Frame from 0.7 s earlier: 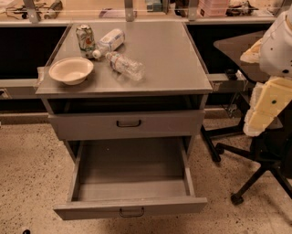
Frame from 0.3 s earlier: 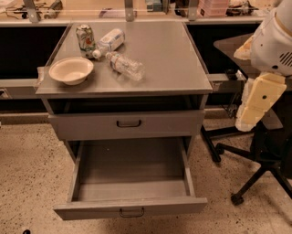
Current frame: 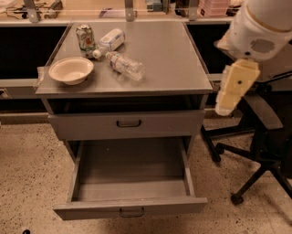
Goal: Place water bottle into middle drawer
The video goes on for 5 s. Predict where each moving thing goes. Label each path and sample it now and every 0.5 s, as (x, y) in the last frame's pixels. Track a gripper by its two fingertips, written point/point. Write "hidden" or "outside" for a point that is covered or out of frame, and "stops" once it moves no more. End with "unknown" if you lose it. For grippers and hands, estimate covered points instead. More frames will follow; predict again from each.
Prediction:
clear water bottle with red-striped label: (126, 66) (126, 66) (126, 66) (126, 66) (126, 66) (126, 66) (126, 66) (128, 68) (138, 63) (146, 54) (136, 59)
robot gripper with yellow fingers: (222, 113)/(218, 46) (181, 91)/(185, 37) (153, 83)/(164, 39) (136, 82)/(150, 44) (126, 81)/(142, 48) (122, 83)/(140, 55) (119, 85)/(139, 62) (128, 87)/(140, 69) (146, 83)/(153, 66) (161, 77)/(165, 54) (157, 81)/(156, 54)

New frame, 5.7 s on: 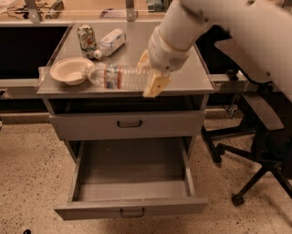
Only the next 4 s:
clear water bottle with red-striped label: (120, 77) (124, 111) (129, 131) (132, 149) (136, 167) (135, 166) (135, 165) (133, 165) (132, 167)
robot gripper with yellow fingers: (147, 96)/(141, 67) (149, 126)/(142, 104) (153, 144)/(146, 124) (154, 162)/(148, 142) (156, 179)/(151, 160) (154, 178)/(150, 160) (152, 177)/(150, 161) (150, 177)/(148, 162) (150, 180)/(146, 161)

